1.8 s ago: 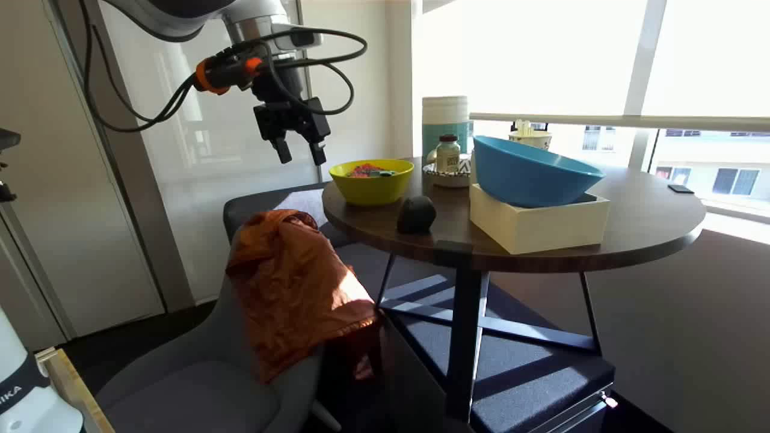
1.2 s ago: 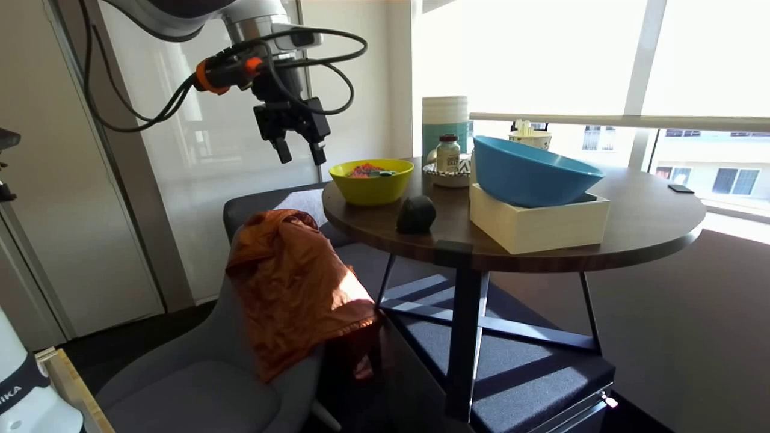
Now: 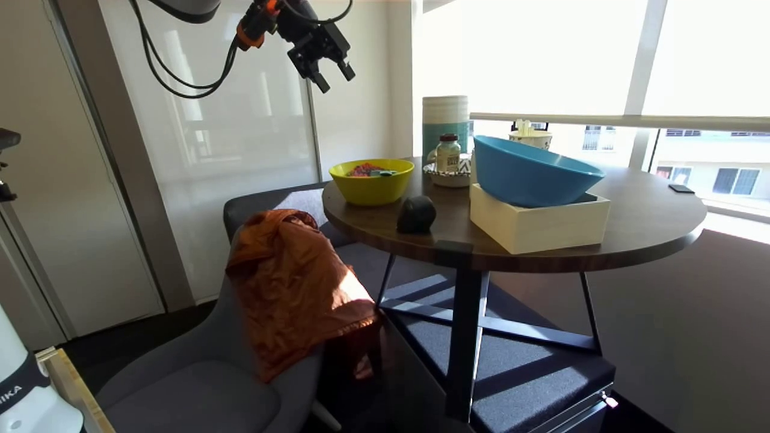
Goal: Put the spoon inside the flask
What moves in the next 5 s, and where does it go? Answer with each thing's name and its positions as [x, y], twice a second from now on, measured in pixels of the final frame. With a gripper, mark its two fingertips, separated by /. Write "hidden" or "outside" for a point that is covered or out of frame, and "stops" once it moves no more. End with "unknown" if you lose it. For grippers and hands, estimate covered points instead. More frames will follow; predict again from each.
gripper: [351, 78]/[329, 90] [351, 77]/[329, 89] [377, 98]/[352, 106] [404, 116]/[378, 122] [409, 130]/[383, 136] [432, 141]/[407, 146] [438, 146]/[414, 150] [441, 153]/[419, 155] [446, 155]/[427, 158] [449, 157]/[432, 160] [449, 161]/[438, 163]

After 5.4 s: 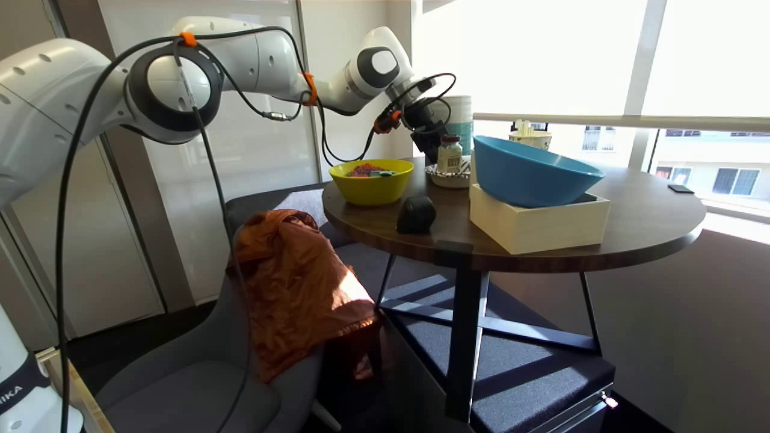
metal ladle spoon: hidden hidden hidden hidden hidden [470, 131] [475, 107] [481, 64] [478, 18] [476, 18] [474, 26]
gripper: [450, 160]/[437, 163] [452, 156]/[440, 159] [456, 158]/[453, 160] [458, 158]/[458, 158] [457, 154]/[457, 154] [463, 141]/[462, 141] [471, 118]/[470, 118] [480, 71]/[480, 71] outside outside outside

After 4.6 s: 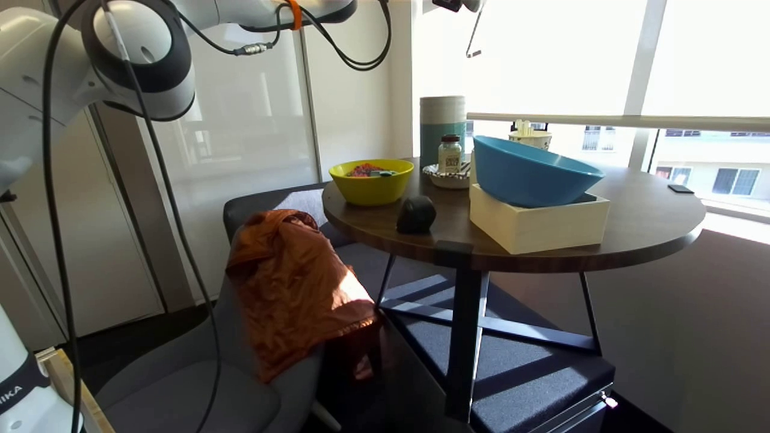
metal ladle spoon: [475, 19] [474, 28] [473, 36] [468, 43] [459, 47] [451, 48] [446, 54] [444, 61] [441, 71] [437, 85] [438, 93]
gripper: outside outside outside outside outside outside outside [453, 8]/[453, 9] [448, 21]/[448, 22] [440, 46]/[440, 47] [441, 49]/[441, 55]

